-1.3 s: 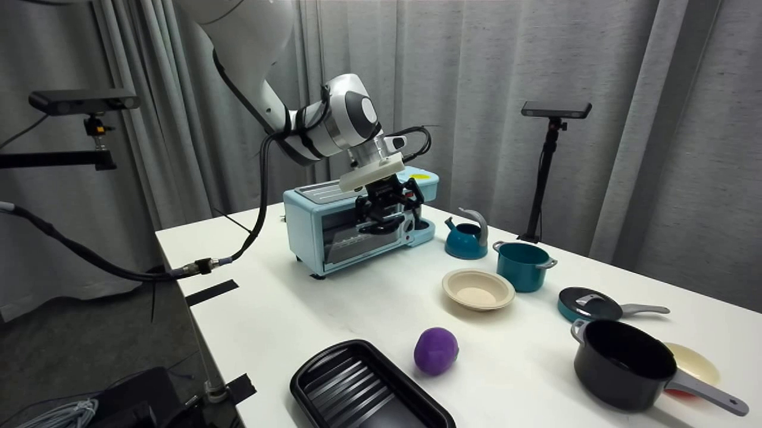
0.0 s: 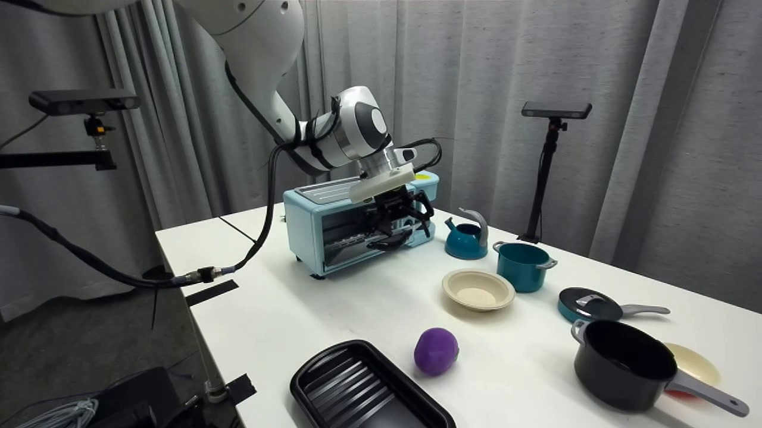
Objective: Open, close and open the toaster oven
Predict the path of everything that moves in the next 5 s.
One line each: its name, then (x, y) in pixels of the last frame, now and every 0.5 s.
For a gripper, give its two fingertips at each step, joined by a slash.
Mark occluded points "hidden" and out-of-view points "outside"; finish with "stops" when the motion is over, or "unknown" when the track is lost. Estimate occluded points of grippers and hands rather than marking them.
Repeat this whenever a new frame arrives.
glass toaster oven door with black handle: (374, 246) (378, 253) (380, 257) (382, 270) stops
gripper: (427, 235)/(392, 246) (433, 247)/(398, 260) (436, 256)/(401, 268) (417, 270)/(384, 281) (416, 268)/(383, 280) (416, 264)/(384, 277) (420, 249)/(387, 264) (420, 236)/(386, 251) (429, 225)/(394, 240) (428, 219)/(391, 231) (420, 224)/(382, 235)

